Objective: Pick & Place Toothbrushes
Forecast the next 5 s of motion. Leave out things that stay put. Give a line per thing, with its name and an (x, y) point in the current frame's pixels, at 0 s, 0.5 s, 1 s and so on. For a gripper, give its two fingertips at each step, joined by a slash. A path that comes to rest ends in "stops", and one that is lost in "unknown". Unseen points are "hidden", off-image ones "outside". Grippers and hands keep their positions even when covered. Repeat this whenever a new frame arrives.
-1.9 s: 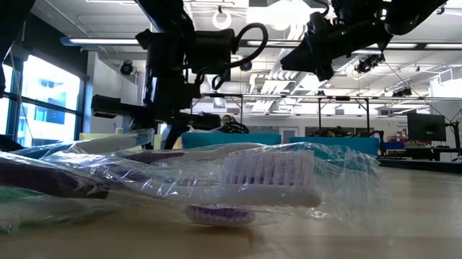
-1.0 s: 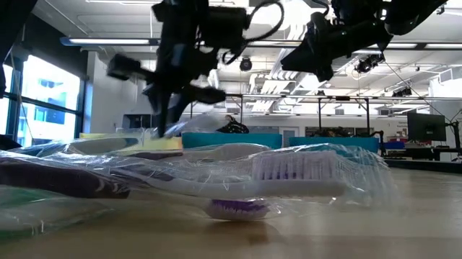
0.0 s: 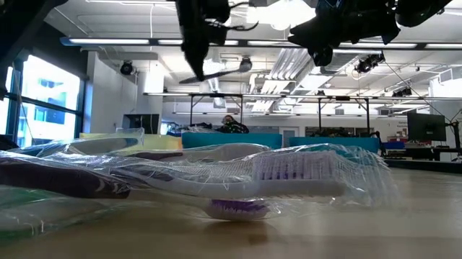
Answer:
wrapped blue-grey toothbrush: (215, 75) (186, 98) (166, 78) (147, 75) (136, 91) (136, 114) hidden hidden hidden hidden hidden
robot's left gripper: (200, 80)/(200, 80) (174, 102)/(174, 102) (156, 84)/(156, 83) (121, 72)/(121, 72) (117, 97)/(118, 97) (129, 113)/(130, 113) (130, 137)/(131, 137) (131, 148)/(132, 148) (128, 156)/(133, 156) (138, 148)/(144, 147) (153, 124)/(158, 124)
robot's right gripper: (290, 32)/(289, 38) (289, 35)/(288, 41) (289, 35)/(288, 41) (289, 35)/(288, 41) (288, 39)/(287, 45) (288, 43)/(288, 48) (288, 45)/(288, 50) (289, 49)/(289, 54) stops

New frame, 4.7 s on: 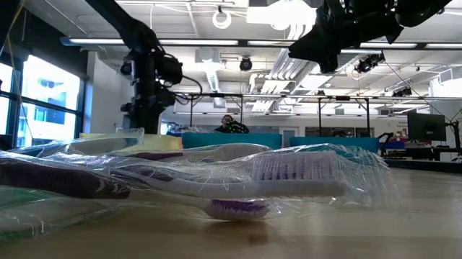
robot's left gripper: (145, 136)/(150, 136) (158, 120)/(163, 119) (167, 118)/(172, 117) (169, 118)/(174, 117) (171, 116)/(175, 117) (186, 97)/(189, 100) (196, 45)/(198, 45) (189, 3)/(189, 3) outside outside (171, 3)/(161, 4)

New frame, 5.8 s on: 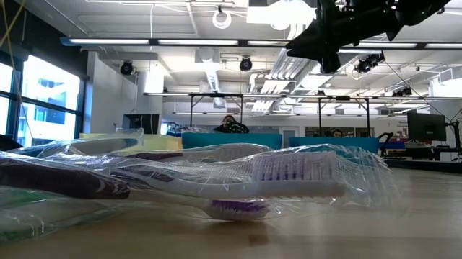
robot's left gripper: outside outside outside outside (172, 13)/(169, 4) (164, 49)/(164, 42) (149, 95)/(153, 89) (149, 126)/(155, 122) (138, 147)/(145, 144) (126, 169)/(133, 167) (115, 180)/(122, 179)

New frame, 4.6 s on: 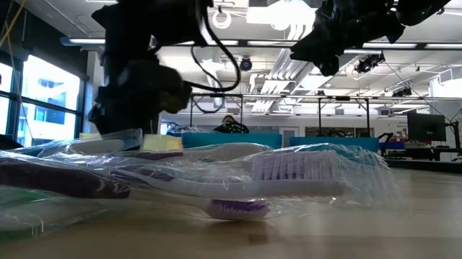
wrapped blue and white toothbrush: hidden hidden hidden hidden hidden hidden (137, 146) (137, 121) (149, 94) (152, 92) (141, 112)
wrapped purple and white toothbrush: (232, 176) (232, 176) (232, 176) (232, 176) (232, 176) (232, 176) (236, 177) (243, 179) (245, 181) stops
robot's left gripper: (120, 171)/(127, 170) (115, 180)/(122, 180) (114, 181)/(120, 181) (118, 181)/(120, 181) (117, 181)/(118, 181) (122, 177)/(122, 177) (141, 153)/(142, 153) (166, 124)/(167, 124) (169, 93)/(170, 93) (168, 90)/(169, 90) (155, 104)/(155, 103)

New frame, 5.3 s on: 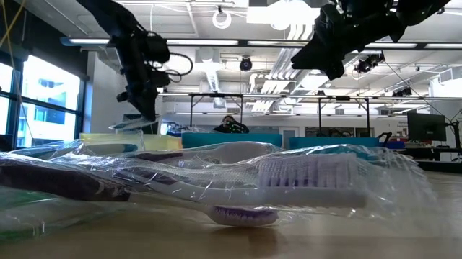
robot's left gripper: (152, 120)/(152, 120) (148, 141)/(149, 141) (147, 142)/(149, 142) (146, 142)/(150, 142) (146, 142)/(150, 142) (150, 142)/(154, 141) (153, 141)/(157, 140) (168, 128)/(172, 127) (179, 106)/(181, 105) (191, 86)/(191, 84) (193, 65)/(192, 61)

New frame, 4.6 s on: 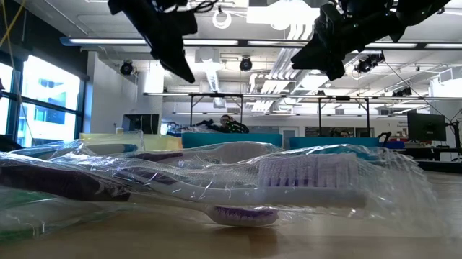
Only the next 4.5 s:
robot's left gripper: (193, 82)/(192, 80) (193, 63)/(191, 58) (201, 55)/(199, 50) (201, 56)/(199, 50) (207, 50)/(206, 44) (184, 48)/(183, 44) (138, 53)/(138, 49) (94, 86)/(97, 85) (57, 119)/(70, 116) (58, 146)/(79, 144)

